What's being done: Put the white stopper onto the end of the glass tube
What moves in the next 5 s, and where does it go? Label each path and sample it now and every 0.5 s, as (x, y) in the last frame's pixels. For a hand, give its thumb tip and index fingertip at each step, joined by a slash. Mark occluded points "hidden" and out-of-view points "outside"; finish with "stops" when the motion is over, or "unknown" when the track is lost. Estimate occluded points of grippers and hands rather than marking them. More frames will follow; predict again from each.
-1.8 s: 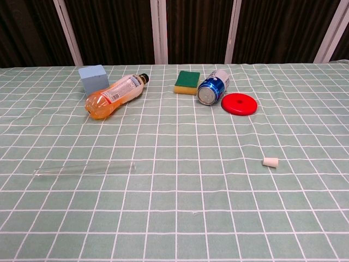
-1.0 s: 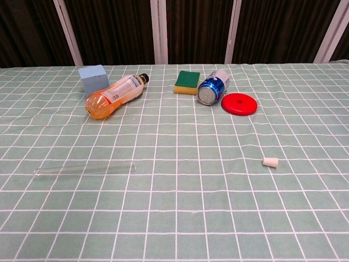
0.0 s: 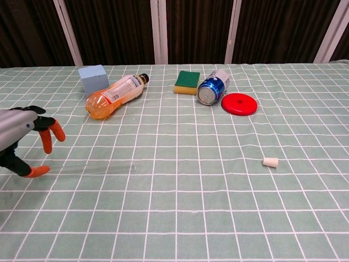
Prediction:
clear glass tube: (85, 169) (85, 169) (85, 169) (86, 167) (90, 156) (99, 122) (101, 79) (107, 59) (108, 56) (106, 55) (103, 55)
left robot hand: (49, 169)/(48, 152) (62, 172)/(60, 159) (73, 175)/(70, 165) (79, 177)/(73, 169) (84, 164)/(78, 161) (89, 129)/(86, 125) (91, 86)/(90, 83) (96, 66)/(95, 64) (98, 63)/(96, 61) (97, 62)/(95, 60) (94, 62)/(93, 60)
right robot hand: outside outside outside outside outside outside outside (329, 157)/(321, 135) (294, 167)/(291, 149) (277, 167)/(277, 151) (273, 170)/(273, 155)

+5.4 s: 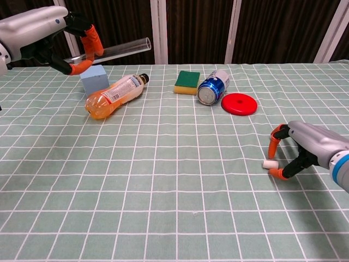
clear glass tube: (101, 56) (101, 57) (104, 57) (128, 68) (153, 82) (165, 83) (178, 84) (183, 83) (184, 84) (186, 84) (189, 85)
white stopper: (270, 164) (270, 162) (272, 152) (298, 79) (279, 34) (255, 45) (246, 49) (244, 50) (243, 52) (242, 53) (242, 55)
left robot hand: (92, 62)/(90, 60) (92, 63)/(90, 61) (94, 64)/(92, 62) (119, 79)/(118, 78) (142, 92)/(140, 90) (155, 93)/(152, 91) (168, 94)/(164, 92) (174, 93)/(169, 92) (175, 94)/(170, 92) (177, 94)/(172, 93) (180, 95)/(175, 94)
right robot hand: (269, 171)/(271, 158) (270, 167)/(273, 157) (271, 157)/(274, 147) (298, 85)/(302, 74) (281, 41)/(281, 27) (257, 52)/(256, 38) (248, 55)/(247, 42) (246, 58)/(246, 43) (245, 59)/(245, 45) (244, 60)/(243, 46) (245, 62)/(243, 48)

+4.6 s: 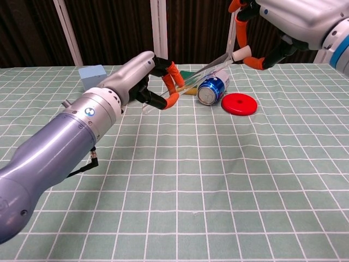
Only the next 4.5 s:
clear glass tube: (187, 84) (190, 85) (193, 84) (194, 83) (193, 85) (177, 108) (170, 133) (161, 146) (156, 166) (156, 166)
white stopper: (242, 54) (242, 55) (243, 56) (243, 57) (241, 79) (223, 117) (215, 147) (209, 155) (204, 170) (204, 170)
left robot hand: (178, 94)/(173, 93) (181, 95)/(176, 95) (186, 93)/(180, 93) (186, 92)/(181, 91) (181, 91)/(176, 90) (165, 109)/(162, 107) (160, 132)/(157, 128) (155, 146)/(151, 144) (145, 168)/(148, 136) (113, 122)/(119, 77)
right robot hand: (244, 61)/(243, 46) (245, 62)/(243, 49) (245, 63)/(243, 50) (245, 64)/(242, 51) (251, 69)/(229, 27) (264, 63)/(241, 12) (273, 58)/(251, 5) (278, 55)/(258, 2) (288, 49)/(270, 0) outside

